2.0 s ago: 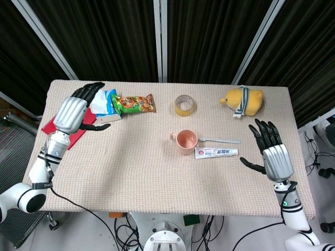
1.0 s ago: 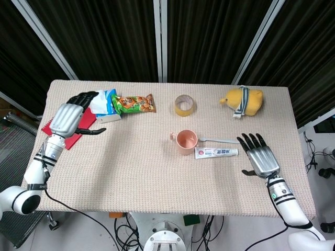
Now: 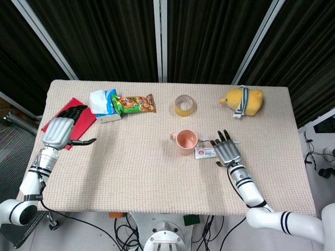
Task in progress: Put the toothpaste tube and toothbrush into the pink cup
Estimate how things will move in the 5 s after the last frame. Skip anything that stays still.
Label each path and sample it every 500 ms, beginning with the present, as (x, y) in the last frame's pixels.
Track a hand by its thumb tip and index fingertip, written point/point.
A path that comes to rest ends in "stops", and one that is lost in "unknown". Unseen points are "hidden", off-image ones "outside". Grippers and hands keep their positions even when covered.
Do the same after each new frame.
white toothpaste tube: (216, 153) (216, 153) (216, 153) (218, 154) (220, 154) (220, 138) (199, 127) (188, 127) (181, 129) (181, 133) (182, 135)
left robot hand: (96, 139)/(87, 106) (94, 140)/(85, 108) (94, 140)/(86, 108) (93, 141)/(85, 109) (93, 143)/(84, 111) (87, 145)/(77, 115) (83, 147)/(72, 117) (82, 147)/(70, 118) (80, 147)/(68, 118) (79, 150)/(67, 121) (79, 150)/(67, 122)
right robot hand: (216, 163)/(210, 141) (212, 161)/(206, 142) (208, 160)/(203, 142) (211, 159)/(205, 143) (213, 157)/(209, 142) (211, 141)/(213, 128) (190, 130)/(195, 118) (181, 129)/(186, 117) (175, 130)/(181, 120) (175, 135)/(180, 124) (177, 137)/(182, 126)

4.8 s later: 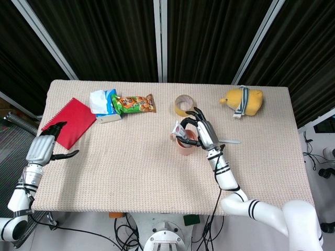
right robot hand: (176, 136)/(182, 126) (178, 138)/(183, 127) (178, 139)/(182, 127) (178, 140)/(181, 128) (177, 140)/(180, 126) (178, 140)/(180, 121) (183, 138)/(186, 113) (207, 134)/(204, 110) (216, 144)/(212, 124) (216, 148)/(213, 132) (215, 145)/(213, 133)

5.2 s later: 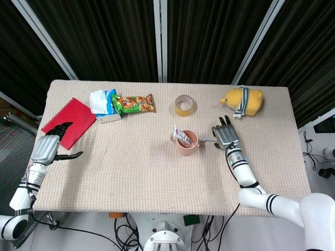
pale grey toothbrush: (220, 141) (220, 141) (220, 141) (221, 140) (222, 139) (223, 137) (224, 132) (216, 127) (198, 130) (189, 131) (186, 133)
left robot hand: (83, 152)/(73, 122) (83, 153)/(73, 123) (83, 153)/(73, 124) (84, 153)/(74, 124) (84, 154)/(75, 124) (84, 154)/(75, 125) (85, 155)/(76, 125) (86, 156)/(77, 128) stops
right robot hand: (215, 144)/(214, 134) (215, 143)/(215, 135) (215, 143)/(216, 136) (216, 142)/(217, 136) (217, 140)/(218, 135) (217, 139)/(219, 133) (217, 133)/(220, 128) (209, 128)/(213, 123) (191, 130)/(194, 126) (182, 132)/(185, 128) (179, 132)/(183, 128)

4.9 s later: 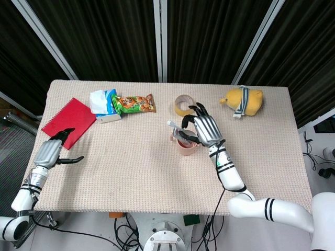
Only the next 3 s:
left robot hand: (84, 157)/(75, 128) (83, 157)/(74, 129) (84, 158)/(76, 130) (83, 156)/(74, 127) (77, 156)/(66, 126) (69, 163)/(55, 129) (69, 169)/(55, 134)
right robot hand: (179, 132)/(183, 128) (178, 133)/(182, 130) (181, 136)/(184, 132) (189, 139)/(193, 115) (222, 149)/(228, 113) (274, 168)/(284, 134) (288, 180)/(302, 146)

